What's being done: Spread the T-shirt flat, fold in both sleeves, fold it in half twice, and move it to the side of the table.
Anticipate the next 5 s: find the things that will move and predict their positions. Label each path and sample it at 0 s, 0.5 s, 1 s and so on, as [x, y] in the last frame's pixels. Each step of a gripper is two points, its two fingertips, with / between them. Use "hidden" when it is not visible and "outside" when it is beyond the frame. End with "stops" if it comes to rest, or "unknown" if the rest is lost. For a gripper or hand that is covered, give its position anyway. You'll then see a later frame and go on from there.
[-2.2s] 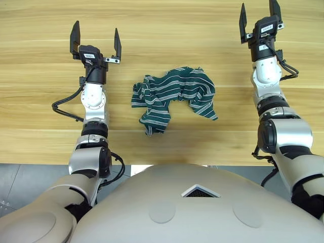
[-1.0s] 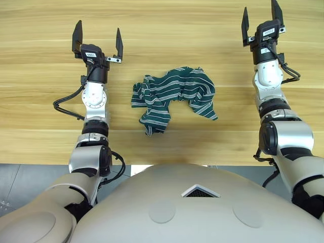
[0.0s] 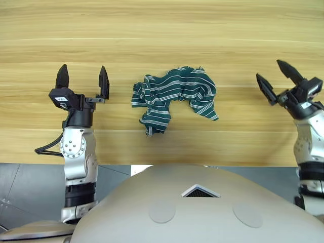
green striped T-shirt: [173, 96] [173, 96] [173, 96] [173, 96] [173, 96] [173, 96] [166, 69] [160, 41] [157, 32] [162, 51] [166, 71]
left gripper: [65, 64]/[103, 66] [105, 68]/[145, 75] [121, 75]/[156, 81] [130, 79]/[157, 84] [136, 84]/[152, 87] [139, 89]/[144, 90] outside outside outside outside [127, 118]/[128, 121]
right gripper: [257, 74]/[277, 60] [220, 100]/[233, 82] [206, 95]/[215, 83] [205, 89]/[210, 84] [204, 85]/[207, 82] [203, 84]/[206, 81] outside outside outside outside [235, 116]/[235, 112]

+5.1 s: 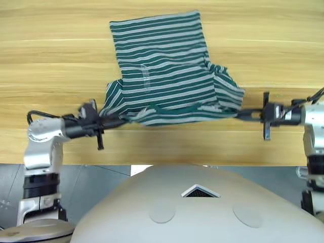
green striped T-shirt: [167, 74] [174, 89] [173, 77] [174, 66] [174, 59] [173, 59] [171, 61] [170, 60] [171, 61] [170, 65] [178, 68]
left gripper: [127, 118]/[128, 121] [118, 124]/[126, 136] [102, 84]/[113, 98] [105, 54]/[117, 67] [145, 38]/[154, 52] [154, 41]/[162, 51] [146, 41]/[153, 51] [158, 30]/[163, 46] [140, 45]/[148, 57] [141, 44]/[147, 56] [146, 33]/[153, 55]
right gripper: [235, 116]/[235, 112] [249, 130]/[250, 116] [209, 88]/[211, 74] [189, 67]/[191, 52] [203, 83]/[201, 66] [203, 101]/[199, 85] [205, 112]/[202, 98] [213, 96]/[208, 80] [161, 90]/[154, 74] [171, 111]/[163, 94] [175, 69]/[175, 55]

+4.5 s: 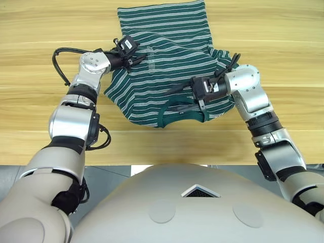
green striped T-shirt: [170, 65] [178, 68] [179, 68] [180, 68] [171, 72] [164, 76] [165, 76] [165, 76] [165, 76] [164, 76] [168, 75]
left gripper: [141, 44]/[147, 56] [146, 33]/[153, 55] [133, 53]/[142, 68] [123, 69]/[134, 78] [106, 81]/[117, 90] [88, 92]/[101, 99] [81, 95]/[94, 93] [88, 97]/[103, 96] [95, 97]/[101, 97] [95, 88]/[98, 88] [126, 87]/[129, 89]
right gripper: [171, 111]/[163, 94] [175, 69]/[175, 55] [179, 69]/[181, 54] [184, 68]/[186, 53] [186, 80]/[187, 65] [189, 93]/[187, 77] [188, 99]/[188, 84] [188, 99]/[189, 84] [188, 97]/[189, 83] stops

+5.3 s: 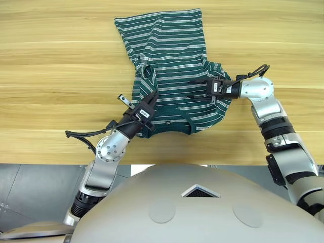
left gripper: [155, 92]/[158, 94] [151, 94]/[160, 103] [149, 96]/[161, 108] [143, 103]/[155, 113] [143, 105]/[155, 114] [143, 106]/[156, 114] [145, 106]/[157, 115] [146, 108]/[157, 117] [144, 110]/[154, 121] stops
right gripper: [187, 96]/[188, 82] [208, 98]/[213, 84] [228, 96]/[236, 87] [229, 91]/[237, 88] [222, 90]/[232, 88] [223, 92]/[226, 90] [204, 102]/[207, 99] [192, 105]/[195, 98] [195, 115]/[198, 100] [206, 95]/[210, 81] [205, 79]/[211, 65]

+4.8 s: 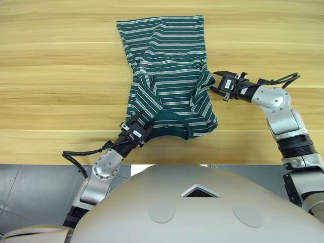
green striped T-shirt: [168, 76] [167, 77] [164, 79] [163, 79] [161, 79] [162, 79] [163, 78] [164, 79] [167, 83] [182, 98] [178, 68]
left gripper: [144, 111]/[154, 121] [144, 111]/[154, 121] [136, 112]/[145, 123] [98, 93]/[112, 110] [85, 89]/[98, 108] [110, 101]/[112, 120] [129, 103]/[127, 122] [135, 119]/[133, 125] [137, 123]/[136, 129] [149, 129]/[148, 135] [140, 49]/[141, 55]
right gripper: [209, 87]/[213, 73] [197, 70]/[204, 56] [187, 82]/[191, 67] [205, 110]/[206, 91] [209, 127]/[209, 106] [197, 129]/[195, 108] [197, 123]/[193, 111] [196, 120]/[194, 115] [210, 113]/[209, 106] [240, 129]/[237, 120] [223, 54]/[223, 47]

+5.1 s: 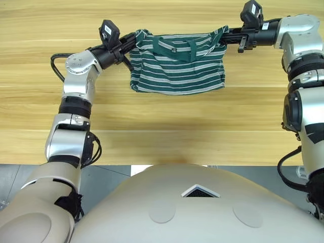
green striped T-shirt: [178, 62] [176, 60] [174, 59] [175, 59] [175, 59] [175, 62] [173, 62] [163, 67] [172, 76] [175, 78] [175, 78]
left gripper: [138, 33]/[140, 39] [133, 47]/[136, 53] [123, 30]/[127, 31] [122, 26]/[146, 32] [136, 44]/[162, 63] [142, 61]/[167, 80] [84, 22]/[131, 31] [35, 14]/[89, 12] [43, 2]/[99, 4] [82, 37]/[118, 50] [126, 82]/[137, 109]
right gripper: [219, 39]/[220, 33] [216, 39]/[223, 31] [200, 46]/[207, 25] [181, 53]/[190, 37] [182, 51]/[189, 31] [203, 14]/[211, 6] [157, 57]/[165, 35] [143, 83]/[150, 67] [182, 92]/[182, 74] [199, 99]/[197, 80] [207, 107]/[206, 87]

